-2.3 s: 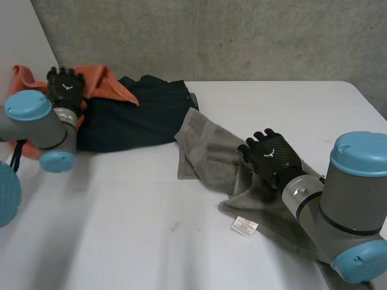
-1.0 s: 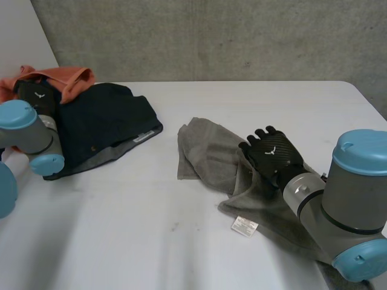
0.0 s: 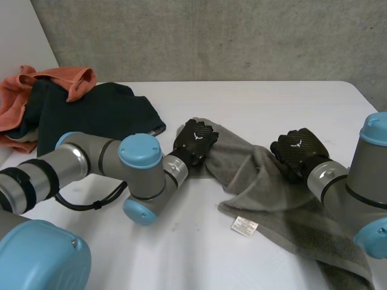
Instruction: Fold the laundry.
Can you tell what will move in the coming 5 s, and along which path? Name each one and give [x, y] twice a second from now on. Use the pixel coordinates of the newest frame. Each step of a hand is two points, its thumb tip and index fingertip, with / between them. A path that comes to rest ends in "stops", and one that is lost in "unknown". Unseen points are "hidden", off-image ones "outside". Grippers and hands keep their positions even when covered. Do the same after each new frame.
gray towel: [257, 192] [236, 183] [215, 174] [192, 160] [242, 172] [236, 29] [216, 124] [204, 163] [204, 162] [206, 158] [206, 158]
left robot hand: [204, 160]/[216, 136] [181, 148]/[191, 127] [158, 137]/[166, 117] [138, 124]/[145, 106] [126, 154]/[130, 139] [100, 5]/[108, 0] [124, 122]/[128, 101] [130, 202]/[143, 156] [138, 198]/[146, 172] [127, 183]/[137, 157] [129, 182]/[138, 156]
right robot hand: [290, 178]/[273, 151] [271, 185]/[258, 153] [251, 192]/[244, 154] [243, 180]/[241, 158] [330, 148]/[310, 132] [348, 13]/[336, 2] [308, 132]/[291, 115] [290, 186]/[271, 164] [290, 191]/[271, 169] stops

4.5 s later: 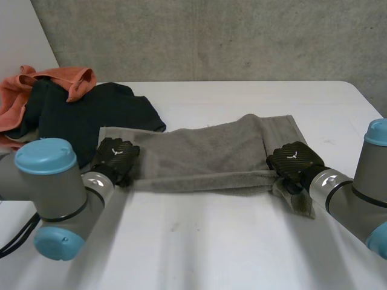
gray towel: [206, 158] [206, 158] [206, 158] [206, 158] [206, 160] [207, 161] [207, 161] [208, 159] [223, 150] [217, 167] [260, 21]
left robot hand: [127, 183]/[137, 157] [129, 182]/[138, 156] [131, 181]/[140, 155] [133, 181]/[142, 155] [136, 185]/[145, 159] [138, 188]/[148, 163] [140, 192]/[152, 164] [142, 182]/[152, 158] [136, 146]/[142, 128] [134, 147]/[140, 131] [126, 17]/[133, 3]
right robot hand: [290, 190]/[271, 168] [290, 191]/[271, 169] [290, 192]/[270, 169] [291, 193]/[271, 169] [296, 190]/[277, 167] [301, 187]/[282, 165] [300, 188]/[281, 166] [299, 190]/[280, 167] [302, 178]/[285, 157] [331, 155]/[312, 137] [366, 13]/[352, 3]

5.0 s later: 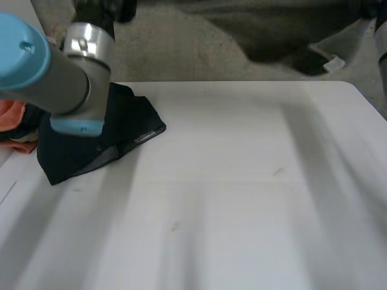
gray towel: [260, 21] [223, 140] [228, 139] [231, 137] [219, 130] [203, 113] [220, 120] [241, 135] [301, 132] [300, 112] [281, 91]
left robot hand: [126, 17]/[133, 3] [140, 157]/[148, 138] [137, 137]/[143, 120] [132, 118]/[137, 103] [127, 92]/[130, 76] [131, 44]/[133, 22] [85, 74]/[90, 58] [105, 80]/[110, 64] [119, 60]/[124, 31] [167, 103]/[171, 76] [224, 163]/[227, 142]
right robot hand: [366, 13]/[352, 3] [302, 180]/[287, 156] [314, 163]/[302, 148] [321, 155]/[311, 140] [299, 172]/[293, 131] [263, 156]/[277, 112] [365, 97]/[364, 75] [370, 105]/[362, 88] [367, 73]/[357, 53] outside outside

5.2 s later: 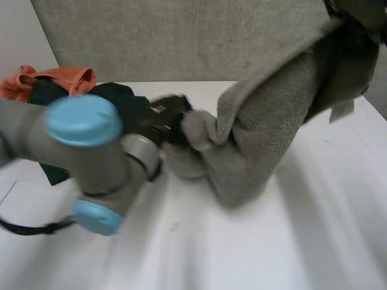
gray towel: [269, 115] [242, 110] [236, 74] [223, 139] [216, 166] [214, 168] [212, 170] [217, 159] [225, 140] [239, 96] [244, 100]
left robot hand: [186, 140]/[190, 118] [134, 95]/[140, 78] [130, 51]/[138, 34] [138, 142]/[147, 112] [138, 191]/[148, 157] [133, 212]/[144, 181] [128, 232]/[141, 205] [109, 204]/[120, 180] [81, 144]/[88, 123] [97, 53]/[102, 38] [117, 67]/[123, 54]
right robot hand: [357, 39]/[336, 17] [375, 72]/[361, 57] [368, 46]/[357, 34] [333, 139]/[320, 117] [319, 178]/[305, 152] [319, 182]/[303, 154] [319, 185]/[302, 156] [340, 165]/[321, 139] [375, 131]/[355, 108] [385, 63]/[375, 42] [366, 89]/[360, 69]

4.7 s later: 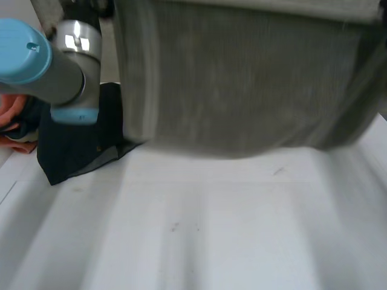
gray towel: [245, 76] [243, 116] [244, 153] [247, 189] [247, 189] [246, 180] [249, 177] [258, 183] [252, 185] [241, 187] [231, 188]
left robot hand: [108, 13]/[112, 2] [124, 103]/[129, 89] [120, 174]/[130, 153] [103, 231]/[119, 202] [110, 218]/[126, 186] [124, 188]/[136, 153] [129, 169]/[141, 130] [123, 168]/[137, 120] [131, 163]/[146, 111] [141, 159]/[157, 102] [152, 154]/[168, 93]
right robot hand: [386, 33]/[382, 12] [352, 126]/[345, 107] [355, 184]/[347, 163] [381, 218]/[375, 193] [382, 214]/[372, 185] [375, 201]/[361, 167] [351, 183]/[332, 147] [299, 156]/[275, 124] [268, 166]/[242, 132] [241, 185]/[215, 146] [214, 205]/[188, 161]

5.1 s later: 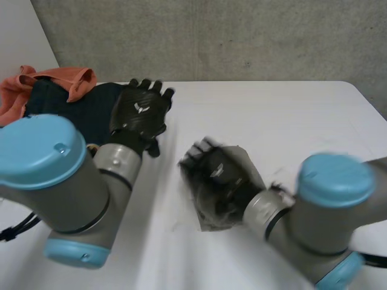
gray towel: [229, 188] [229, 188] [229, 188] [232, 184] [262, 168] [331, 136] [359, 123] stops
dark shorts: [90, 128] [90, 128] [90, 128] [90, 128] [90, 128] [90, 128] [94, 125] [101, 120] [109, 116] [154, 140] [196, 167]
orange towel: [39, 100] [39, 100] [39, 100] [39, 100] [39, 100] [39, 100] [39, 100] [39, 100] [39, 99] [43, 102] [47, 106]
khaki garment: hidden hidden hidden hidden hidden [51, 128] [56, 129] [63, 130] [70, 131] [85, 126] [97, 120]
left robot hand: [154, 153]/[171, 91] [177, 166]/[192, 105] [200, 179]/[213, 119] [218, 181]/[253, 121] [231, 179]/[279, 116] [234, 170]/[283, 104] [213, 149]/[255, 92] [176, 121]/[205, 80] [139, 93]/[154, 68] [172, 106]/[188, 77] [178, 163]/[196, 116]
right robot hand: [209, 208]/[183, 164] [242, 201]/[221, 153] [275, 194]/[260, 141] [267, 187]/[256, 148] [288, 172]/[282, 145] [352, 143]/[353, 128] [364, 145]/[360, 127] [340, 168]/[325, 137] [317, 191]/[289, 147] [316, 190]/[292, 138] [302, 200]/[285, 147]

